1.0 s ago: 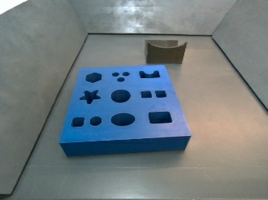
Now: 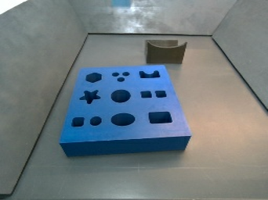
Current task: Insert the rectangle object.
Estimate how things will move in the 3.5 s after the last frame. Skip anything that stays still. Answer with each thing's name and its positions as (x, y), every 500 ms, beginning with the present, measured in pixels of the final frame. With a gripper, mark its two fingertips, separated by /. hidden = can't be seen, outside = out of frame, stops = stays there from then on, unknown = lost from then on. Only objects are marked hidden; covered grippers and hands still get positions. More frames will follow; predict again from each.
light blue rectangular peg: (121, 1) (125, 18) (136, 39) (151, 58) (159, 70) (166, 80) (164, 91) (160, 98)
gripper: outside outside (151, 39)/(130, 32) (167, 62)/(150, 52) (164, 76)/(154, 64) (177, 86)/(170, 73) (172, 99)/(166, 86) (165, 108)/(161, 94)

